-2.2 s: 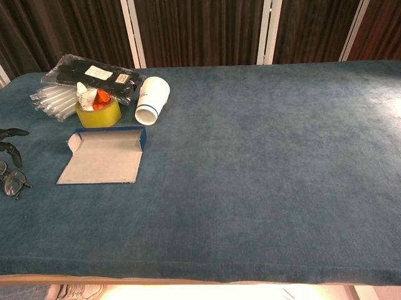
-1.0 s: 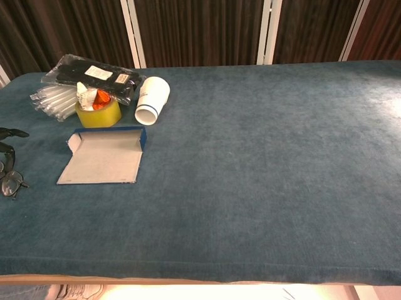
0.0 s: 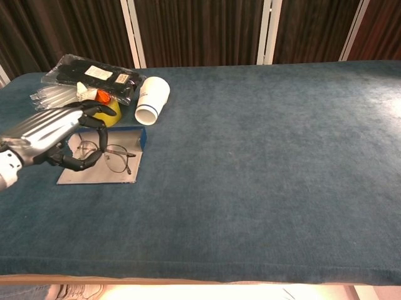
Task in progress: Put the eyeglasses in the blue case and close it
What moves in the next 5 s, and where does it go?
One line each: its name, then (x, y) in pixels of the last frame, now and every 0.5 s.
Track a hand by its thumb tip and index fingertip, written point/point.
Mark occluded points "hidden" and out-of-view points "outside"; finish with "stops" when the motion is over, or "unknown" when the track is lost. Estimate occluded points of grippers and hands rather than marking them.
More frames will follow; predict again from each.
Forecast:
wire-rimmed eyeglasses: (105, 156) (127, 146) (113, 143) (108, 139) stops
five-fingered robot hand: (101, 151)/(103, 151) (123, 142)/(124, 141) (111, 139)/(111, 138) (105, 136)/(106, 135) (102, 137)/(104, 133) (106, 139)/(114, 109) (90, 175)/(111, 136) (79, 190)/(104, 156) (79, 190)/(101, 161) (81, 185)/(99, 164) (88, 173)/(100, 158)

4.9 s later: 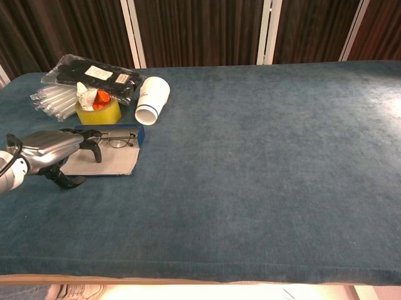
blue glasses case: (101, 150) (107, 148) (115, 144) (119, 140) (122, 139) (123, 140) (128, 140) (132, 140) stops
five-fingered robot hand: (85, 178)/(99, 162) (98, 159)/(101, 148) (105, 146)/(108, 137) (106, 131)/(109, 124) (109, 127)/(112, 122) (112, 129)/(117, 122) (121, 129)/(124, 121) (129, 129)/(131, 118) (141, 126)/(144, 98) (140, 127)/(146, 85) outside

